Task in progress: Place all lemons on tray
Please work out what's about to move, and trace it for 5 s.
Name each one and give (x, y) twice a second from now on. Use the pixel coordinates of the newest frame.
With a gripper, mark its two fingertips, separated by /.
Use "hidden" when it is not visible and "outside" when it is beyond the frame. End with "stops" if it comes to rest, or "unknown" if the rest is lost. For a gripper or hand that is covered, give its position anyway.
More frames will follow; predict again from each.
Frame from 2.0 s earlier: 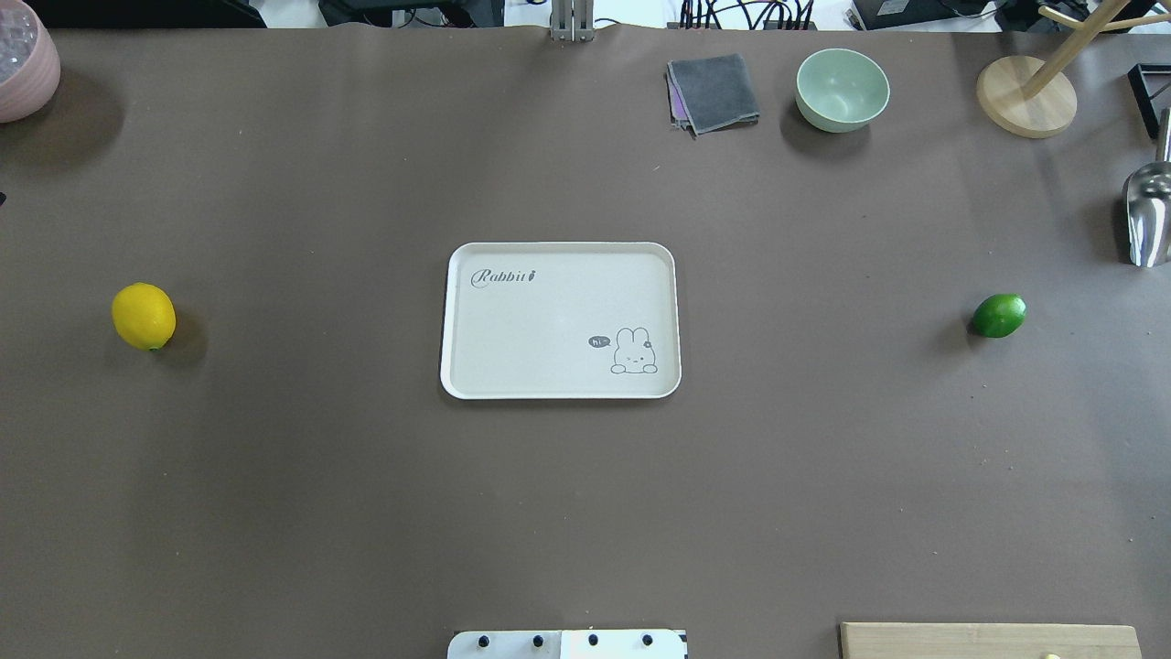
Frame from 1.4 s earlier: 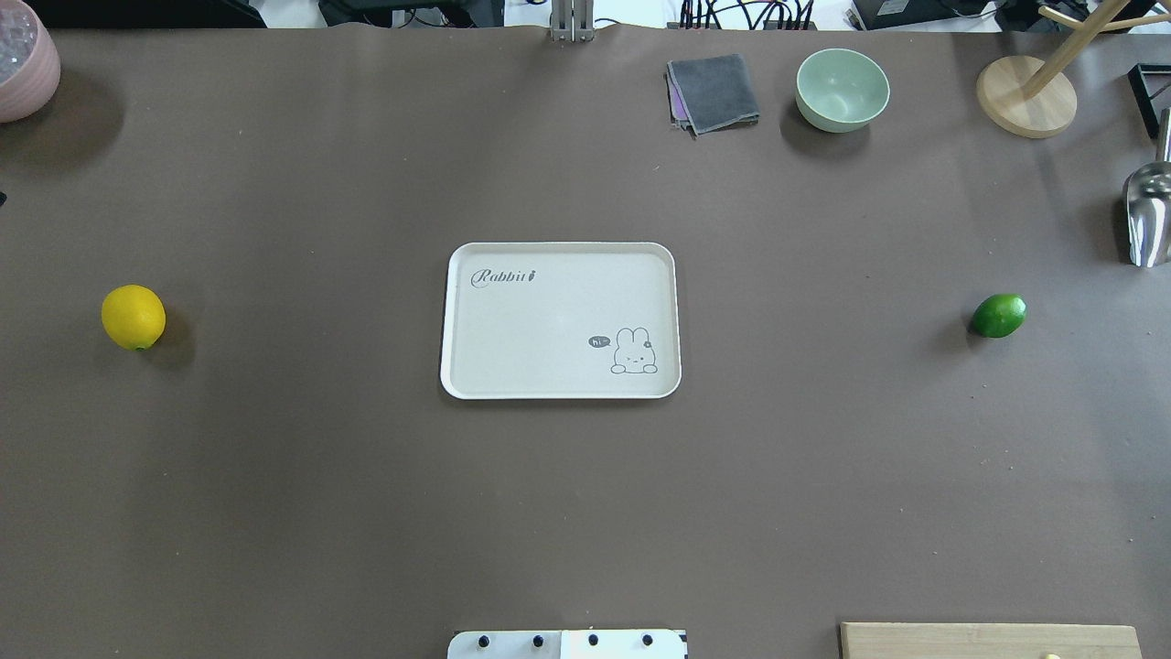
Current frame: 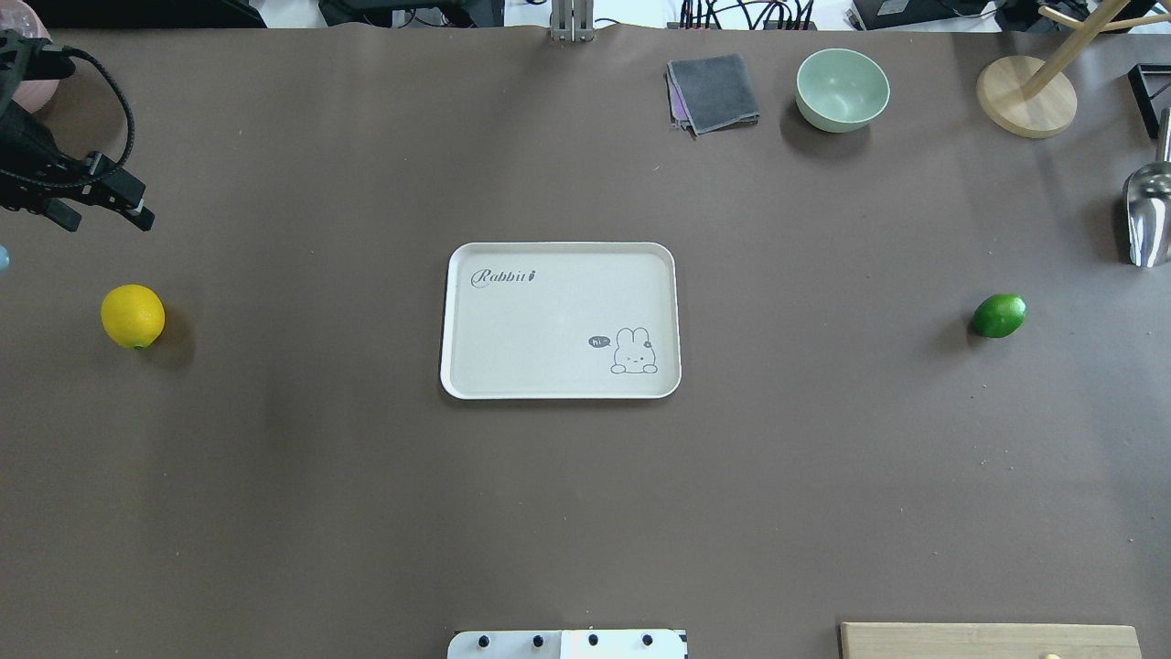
yellow lemon: (132, 317) (132, 317) (132, 317) (133, 317) (135, 317) (138, 318) (141, 318) (154, 315) (174, 308) (267, 318) (405, 337)
robot's left gripper: (80, 225)/(149, 225) (116, 257)/(186, 257) (84, 286)/(156, 284) (70, 298)/(143, 295) (74, 307)/(144, 302) (103, 312)/(170, 298) (107, 317)/(173, 305) (118, 331)/(182, 322) (148, 329)/(197, 321) (236, 311)/(285, 296) (391, 357)/(442, 339)

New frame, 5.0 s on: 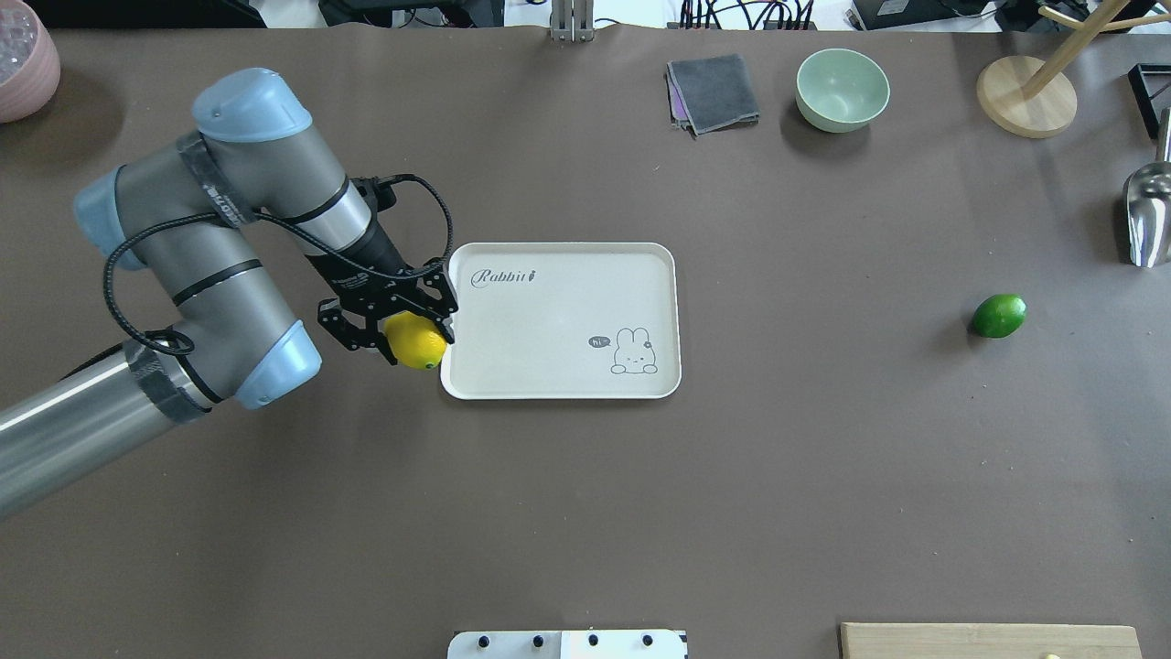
yellow lemon: (413, 339) (462, 353) (502, 358) (527, 345) stops
robot's left gripper: (398, 358)/(448, 340) (461, 371)/(509, 352) (459, 373)/(522, 348) (414, 313)/(476, 282) (286, 221)/(347, 193) (148, 178)/(209, 169) (54, 174)/(112, 177) (26, 172)/(86, 175) stops
robot's right gripper: outside outside outside outside outside outside (1130, 335)/outside (1051, 340)/(1129, 351) (974, 312)/(1044, 328) stops

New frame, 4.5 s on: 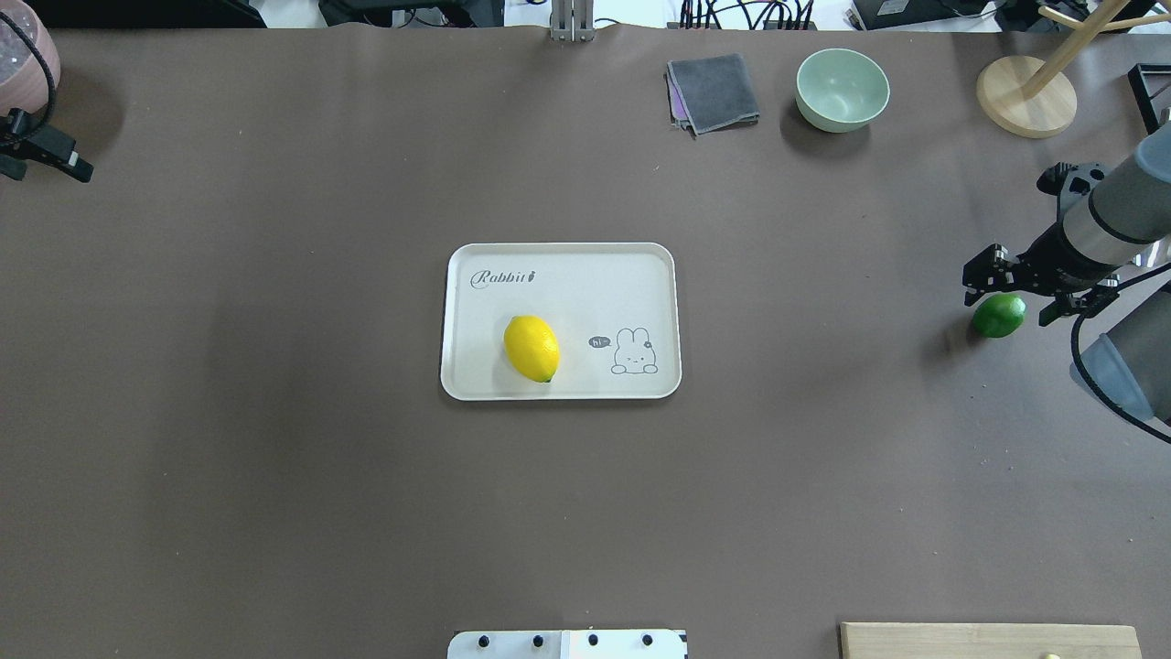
green lime: (997, 315) (996, 316) (993, 316) (917, 297) (774, 312) (662, 343) (617, 349) (588, 341) (591, 341) (607, 341) (624, 335)
robot's left gripper: (24, 172)/(86, 175) (26, 173)/(88, 176) (28, 175)/(89, 178) (24, 176)/(86, 178) (25, 176)/(87, 178) (24, 180)/(87, 181) (27, 178)/(90, 178) (28, 177)/(90, 178) (26, 170)/(88, 172) outside/(26, 162) outside
robot's right gripper: (967, 303)/(1036, 321) (974, 309)/(1040, 325) (968, 317)/(1011, 328) (897, 293)/(939, 303) (736, 315)/(778, 316) (634, 351)/(676, 346) (597, 344)/(653, 336) (605, 318)/(669, 309) (753, 287)/(821, 272) (966, 267)/(1034, 243) outside

